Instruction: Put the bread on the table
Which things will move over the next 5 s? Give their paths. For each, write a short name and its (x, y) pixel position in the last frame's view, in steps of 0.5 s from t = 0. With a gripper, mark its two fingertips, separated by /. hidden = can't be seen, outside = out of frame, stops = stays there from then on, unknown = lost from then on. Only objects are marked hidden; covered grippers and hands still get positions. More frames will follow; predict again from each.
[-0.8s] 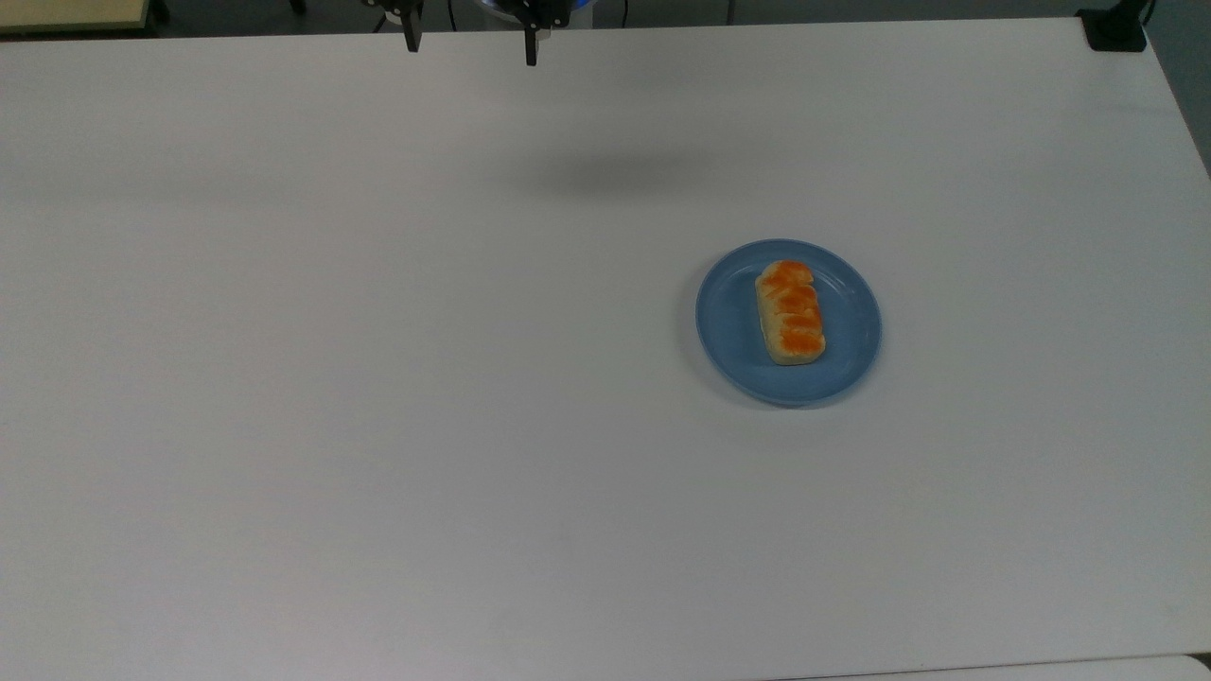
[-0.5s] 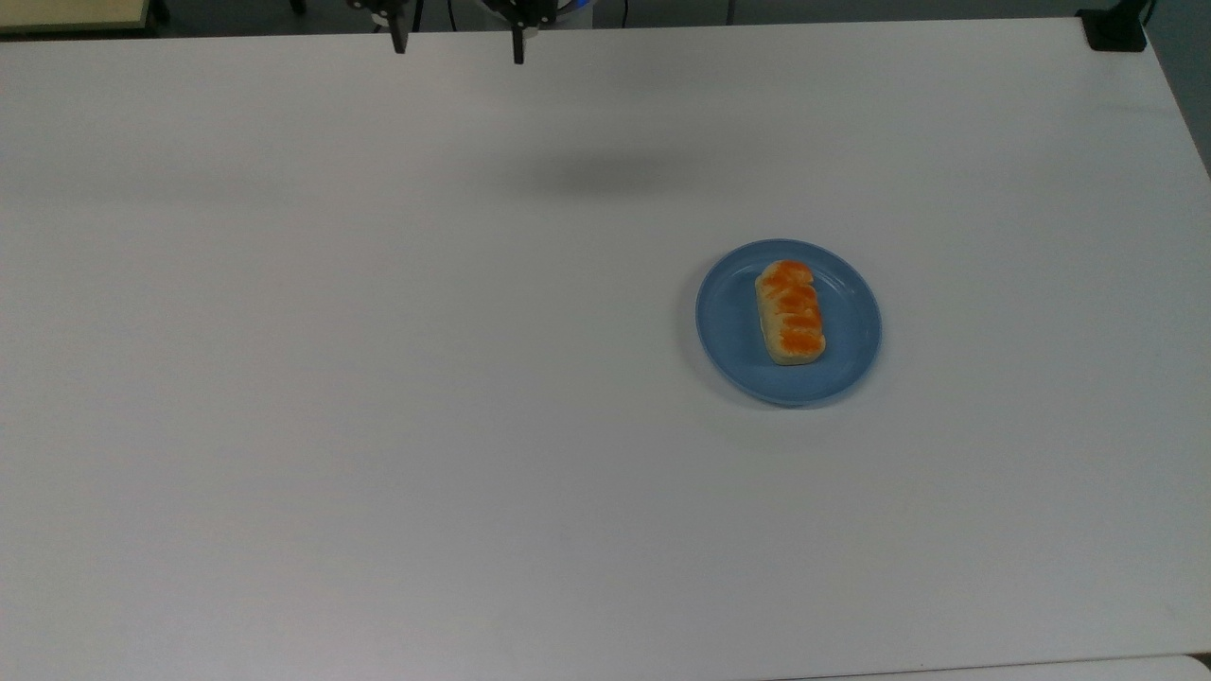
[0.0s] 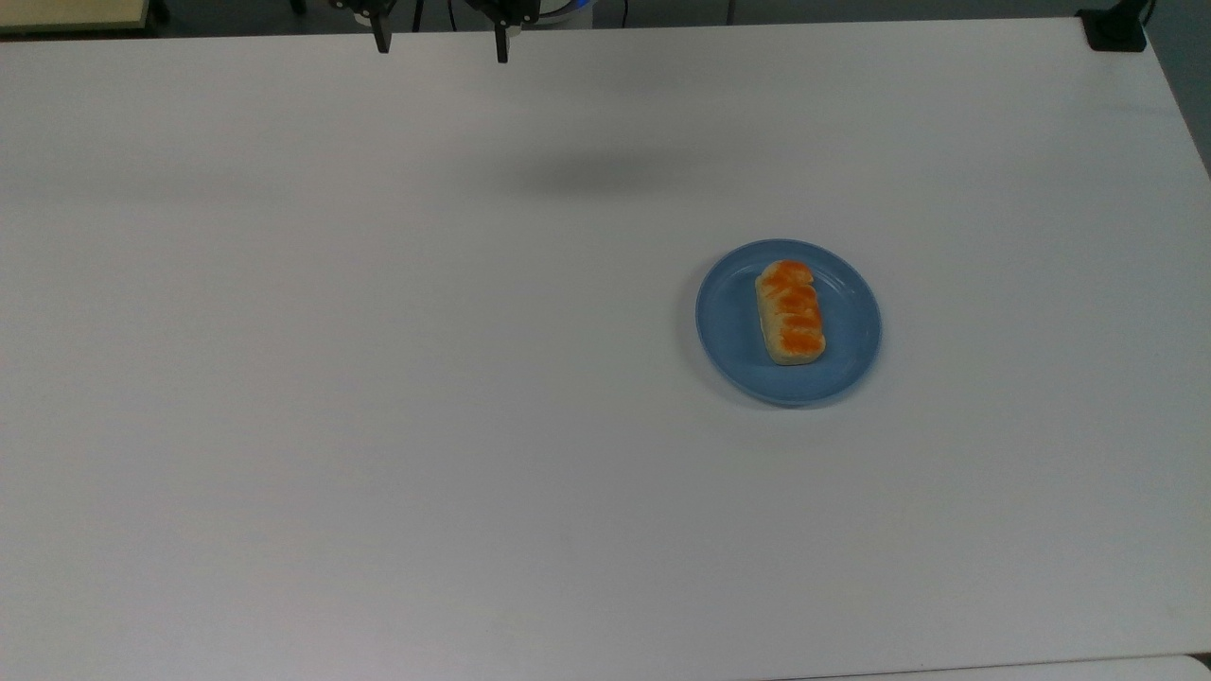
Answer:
golden bread roll: (791, 312) (791, 312) (791, 312) (791, 312) (791, 312) (791, 312) (790, 312) (794, 314) (769, 321) (628, 331) (524, 337)
black robot gripper: (384, 51)/(503, 62) (452, 76)/(569, 80) (532, 112)/(646, 108) (661, 201)/(764, 200) (718, 257)/(811, 255) (735, 286)/(823, 284) (747, 305)/(823, 302) (766, 320)/(821, 311) (744, 325)/(791, 316) (602, 333)/(649, 326) (492, 340)/(550, 335)

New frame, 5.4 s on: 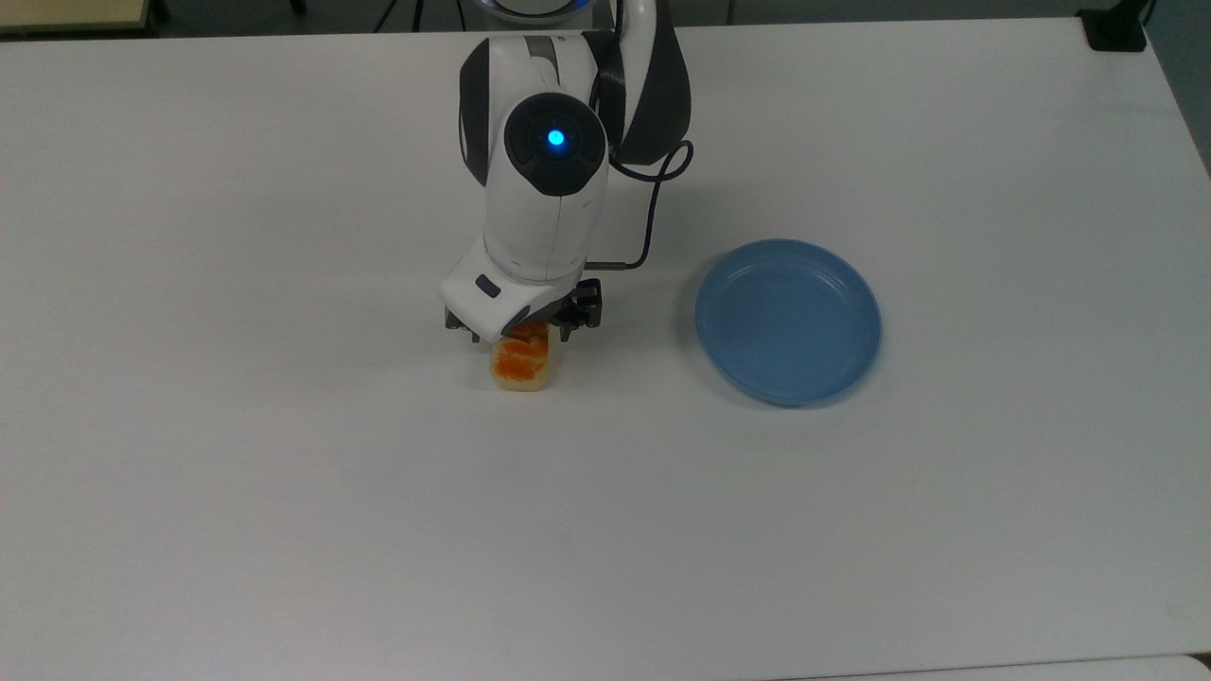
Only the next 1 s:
black robot gripper: (475, 342)/(564, 340) (481, 305)/(581, 309) (466, 104)/(581, 115)

